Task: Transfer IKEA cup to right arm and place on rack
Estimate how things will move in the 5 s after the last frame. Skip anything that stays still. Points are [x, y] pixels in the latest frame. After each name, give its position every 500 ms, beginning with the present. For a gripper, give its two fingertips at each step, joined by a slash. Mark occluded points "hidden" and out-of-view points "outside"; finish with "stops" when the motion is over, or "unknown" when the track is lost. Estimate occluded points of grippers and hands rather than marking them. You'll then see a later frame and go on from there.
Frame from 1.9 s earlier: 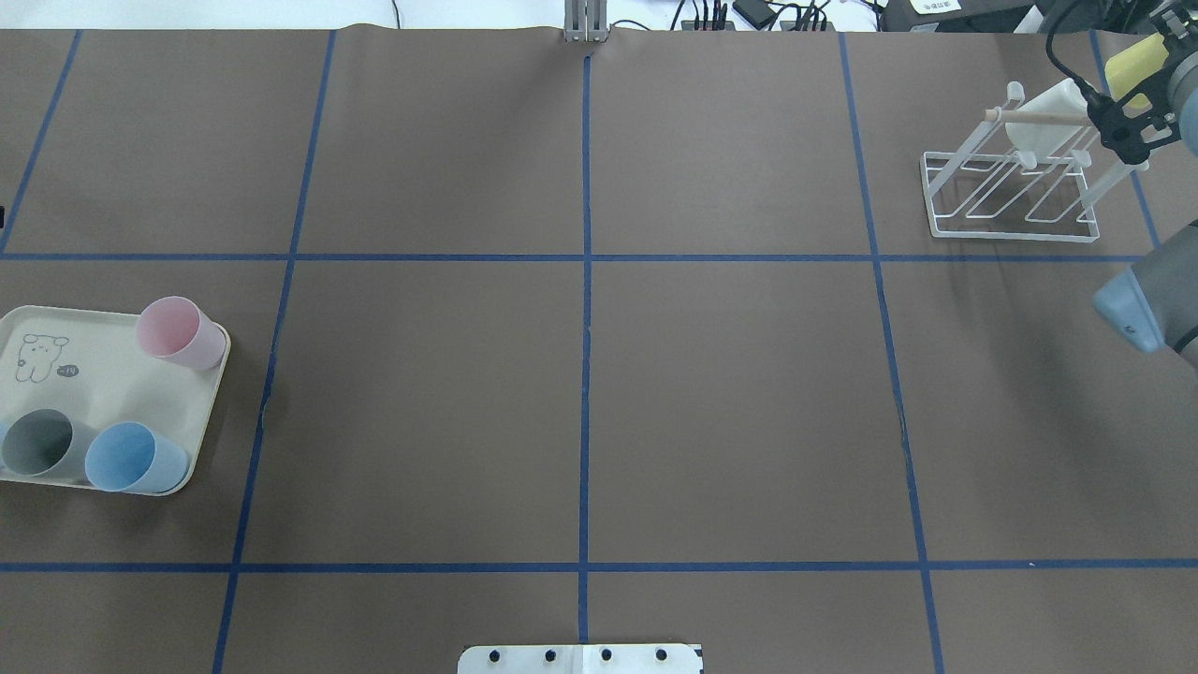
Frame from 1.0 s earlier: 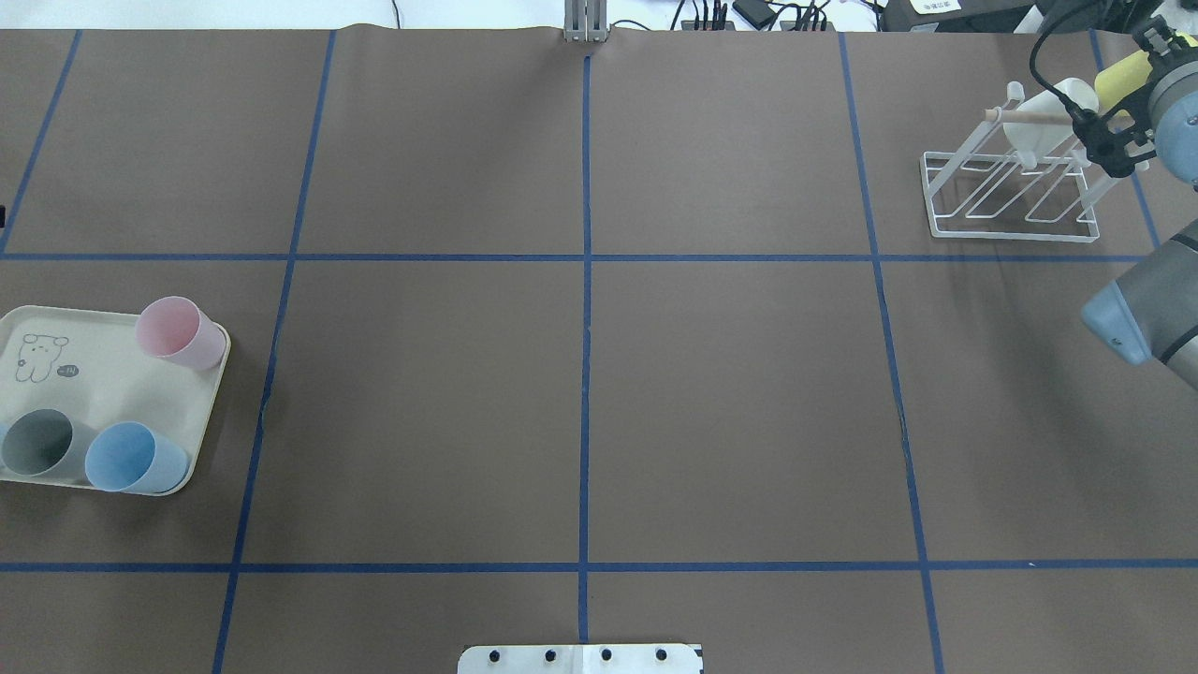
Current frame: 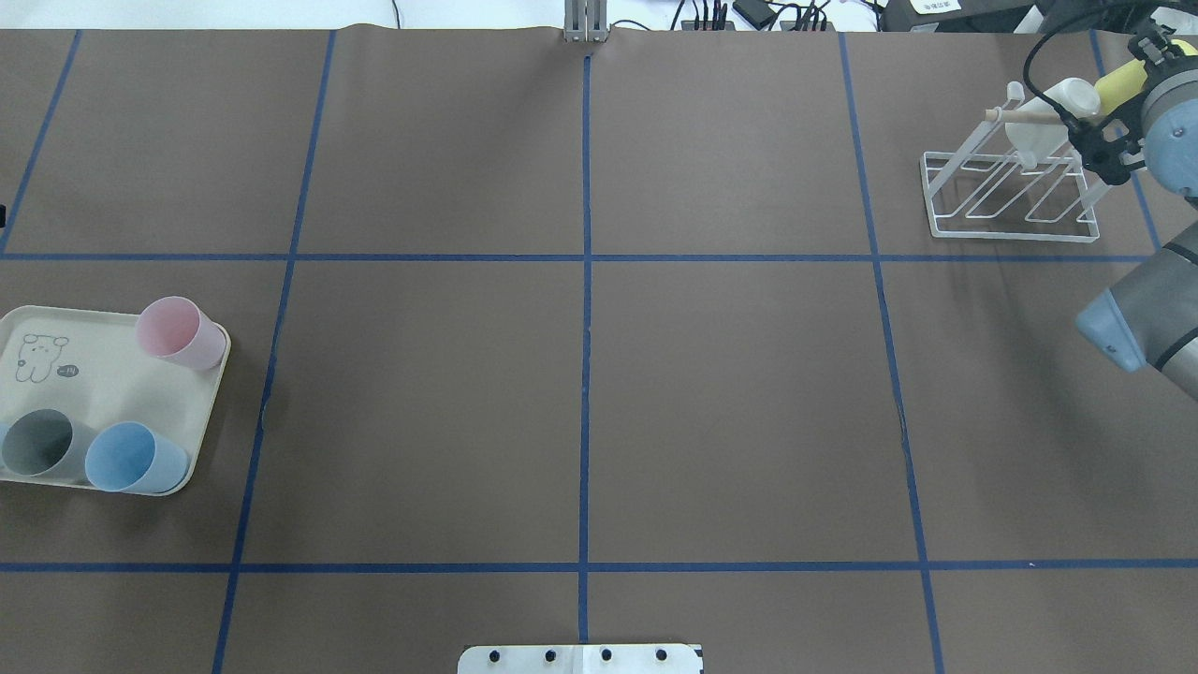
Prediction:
yellow cup: [1119, 90] [1113, 100] [1106, 109] [1097, 120] [1064, 137] [1057, 142] hidden hidden hidden hidden hidden
white wire rack: [1024, 174] [1024, 174] [1024, 174] [1021, 176] [996, 193] [987, 201] stops
white cup: [1048, 120] [1048, 120] [1048, 120] [1044, 122] [1010, 139] [998, 146] hidden hidden hidden hidden hidden
robot's left gripper: outside/[2, 217] outside/[2, 217] outside/[2, 217] outside/[2, 216] outside/[4, 213] outside/[10, 207] outside/[20, 210] [35, 240]/[103, 256] [77, 287]/[144, 298] [113, 313]/[173, 323] [148, 321]/[159, 323]
robot's right gripper: [1187, 83]/[1154, 45] [1186, 91]/[1143, 41] [1180, 84]/[1135, 32] [1138, 73]/[1106, 12] [1041, 121]/[1059, 43] [965, 136]/[1016, 70] [915, 131]/[971, 74] [805, 174]/[860, 121] [760, 195]/[815, 143] stops

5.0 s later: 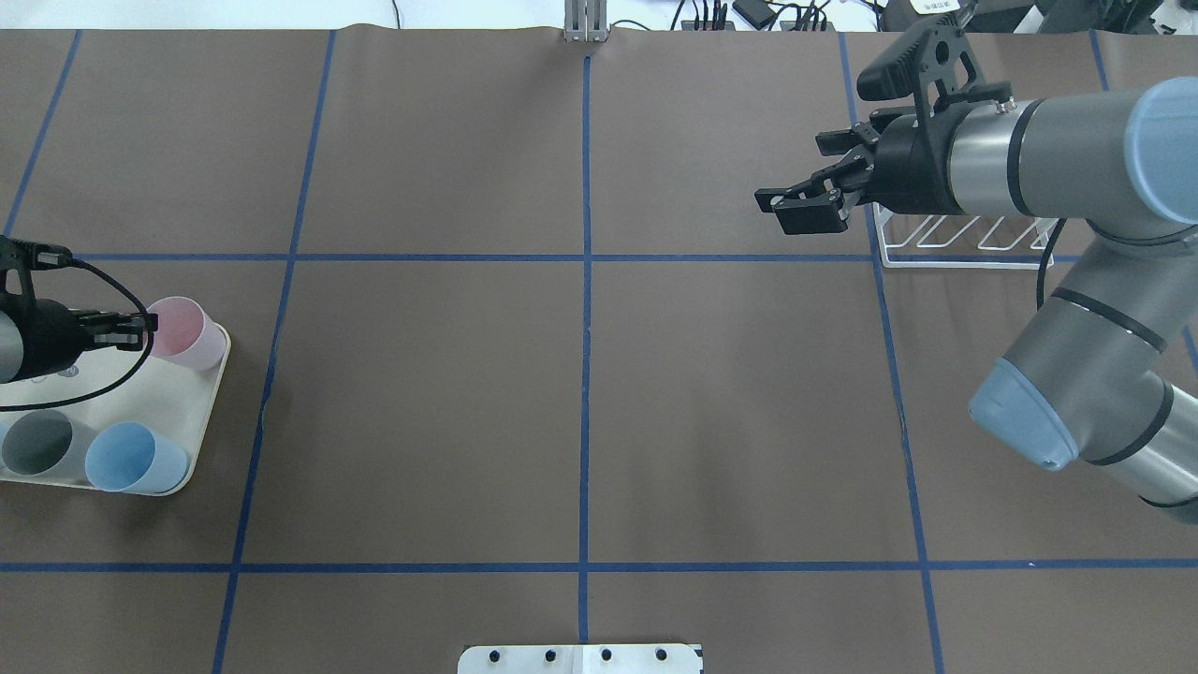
pink cup: [183, 333] [183, 308] [235, 250] [333, 215] [482, 265] [517, 279] [520, 279] [518, 280] [524, 285] [531, 288] [533, 281]
robot's left gripper: [149, 321]/[158, 323] [136, 300]/[138, 301] [145, 240]/[147, 240] [298, 206]/[299, 205] [446, 259]/[447, 258] [478, 269]/[480, 268] [480, 270]/[482, 269] [479, 271]/[481, 270] [485, 277]/[487, 276] stops
robot's right gripper: [760, 200]/[814, 148] [755, 208]/[808, 155] [697, 246]/[746, 187] [622, 295]/[668, 226] [584, 318]/[625, 246] [541, 338]/[582, 262] [529, 349]/[572, 272] [521, 348]/[564, 269] [518, 347]/[561, 268] [517, 344]/[559, 266] [519, 327]/[552, 267]

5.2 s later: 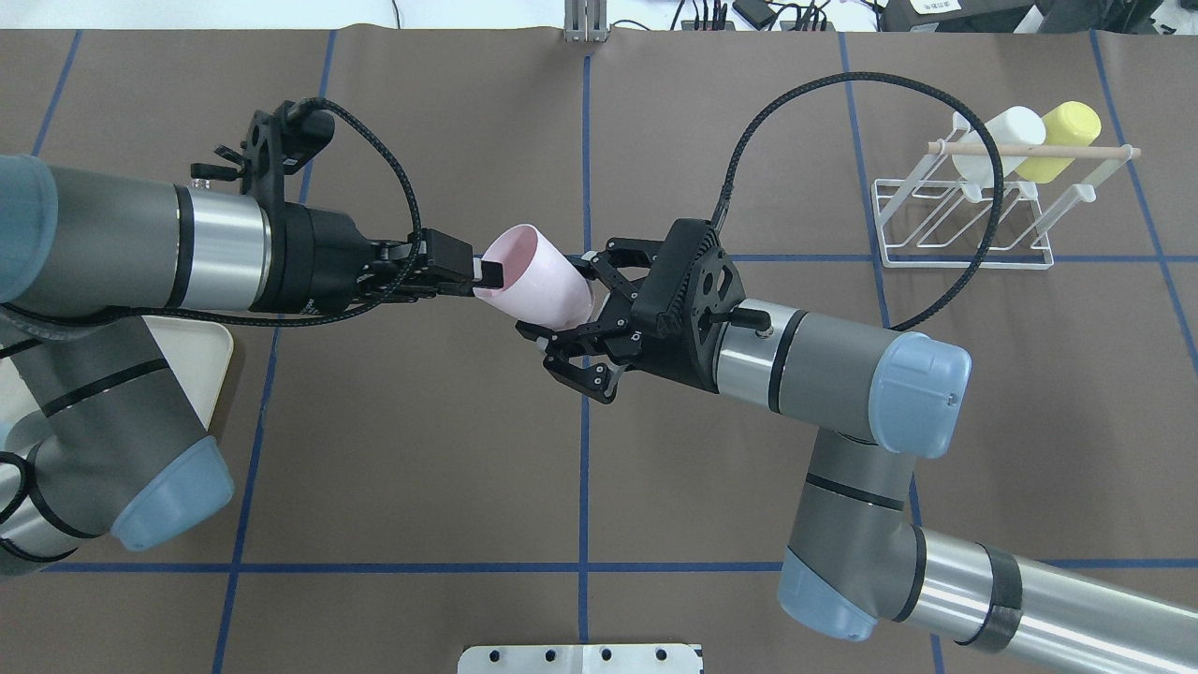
pink cup: [533, 279] [604, 212] [675, 145] [737, 86] hidden hidden hidden [990, 67] [989, 74] [985, 87] [982, 100]
robot's left gripper: [484, 282]/[496, 278] [404, 248]/[460, 228] [215, 188]/[283, 196] outside/[57, 178] outside outside outside stops
robot's right gripper: [522, 325]/[555, 266] [542, 302]/[575, 245] [615, 242]/[649, 185] [766, 121]/[793, 54] outside outside [1039, 13]/outside [1032, 65]/[1005, 17] [1030, 92]/[1001, 46] [1021, 105]/[990, 62] [1013, 116]/[981, 74]

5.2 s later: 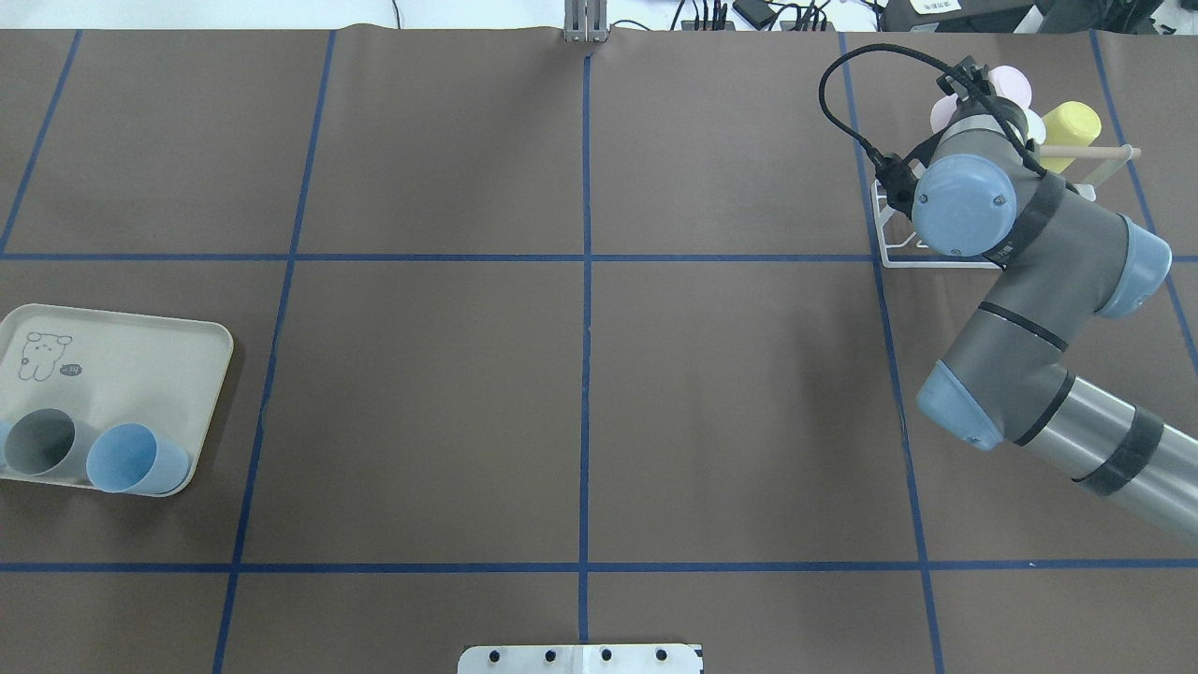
pink cup: [981, 105] [950, 137] stops
robot's right gripper: [1011, 118]/[979, 76] [1014, 128]/[970, 72] [993, 110]/[952, 48] [926, 109]/[926, 23] [785, 146]/[839, 68] [687, 238]/[745, 171] [657, 267]/[716, 195] [618, 284]/[681, 213] [611, 292]/[674, 221] stops

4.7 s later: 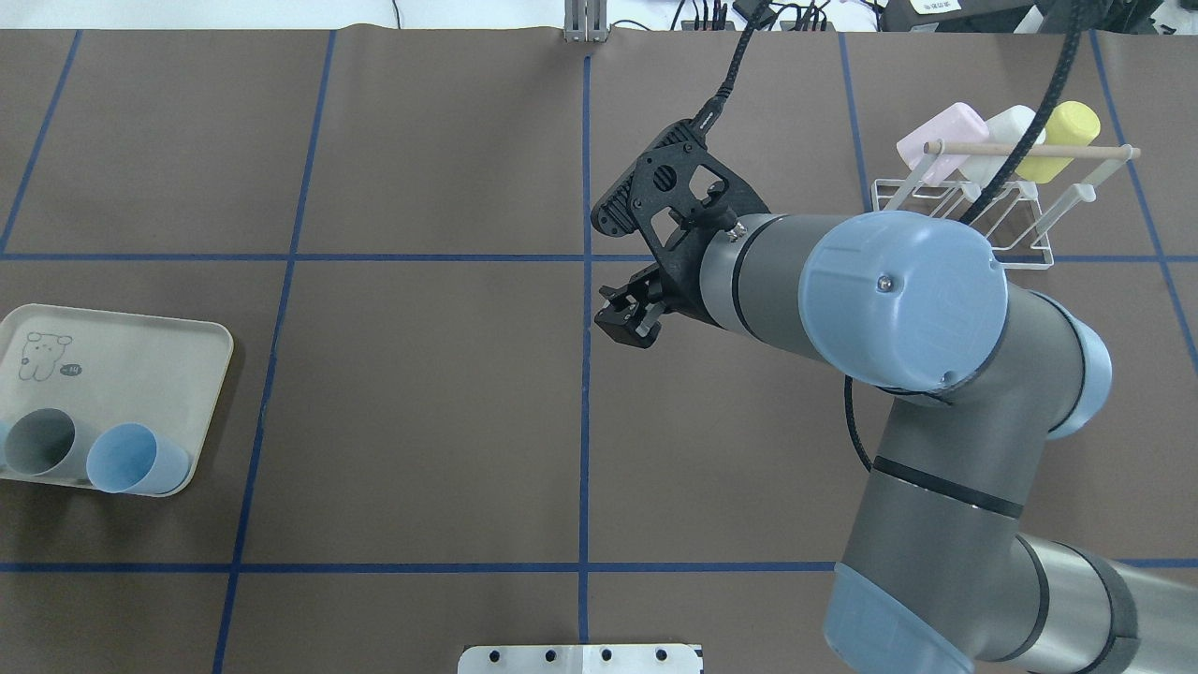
light blue cup: hidden hidden hidden [2, 397] [6, 310] [10, 223] [120, 196] [281, 221] [311, 239] [323, 246] [360, 257]
robot's left gripper: outside outside outside outside outside outside [81, 174]/[82, 174] [238, 205]/[239, 205] [268, 220]/[269, 220] [278, 227]/[279, 227] [307, 235]/[308, 235]
robot's right gripper: [611, 294]/[673, 223] [612, 294]/[674, 223] [613, 292]/[675, 221] [615, 291]/[677, 220] [606, 305]/[666, 235] [576, 326]/[631, 261] [570, 330]/[621, 261] [593, 244]/[647, 178] [628, 169]/[678, 98] [555, 257]/[598, 193] [531, 335]/[569, 264]

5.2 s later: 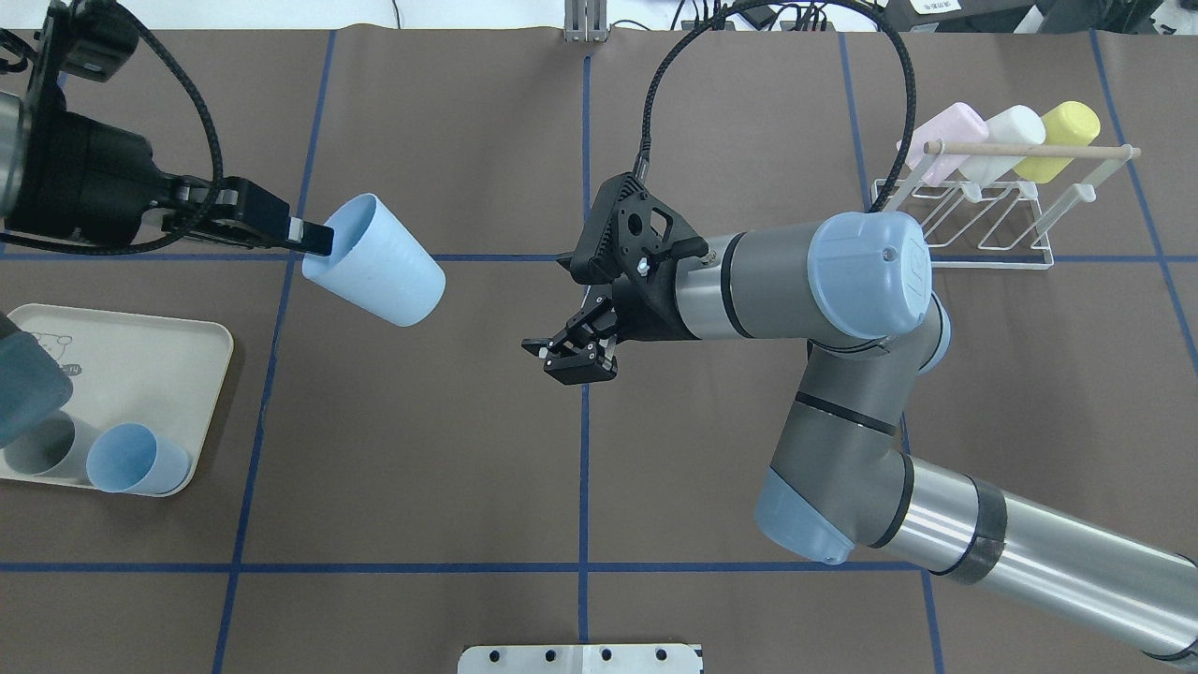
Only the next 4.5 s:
light blue cup: [372, 260] [422, 275] [444, 285] [452, 294] [459, 301] [462, 305] [464, 307] [476, 314] stops
robot's left gripper: [329, 243]/[330, 243] [378, 259]/[379, 259] [399, 267]/[400, 267] [409, 278]/[410, 277] [415, 284]/[417, 284] [420, 290]/[421, 290] [420, 291]/[422, 291] [435, 300]/[436, 300] [438, 304]/[440, 304] [430, 305]/[448, 304]
robot's right gripper: [529, 345]/[561, 268] [517, 366]/[545, 284] [485, 397]/[515, 312] [478, 396]/[510, 310] [476, 395]/[508, 308] [476, 394]/[508, 307] [476, 392]/[509, 306] [475, 391]/[508, 304] [477, 386]/[507, 306] [484, 367]/[509, 305]

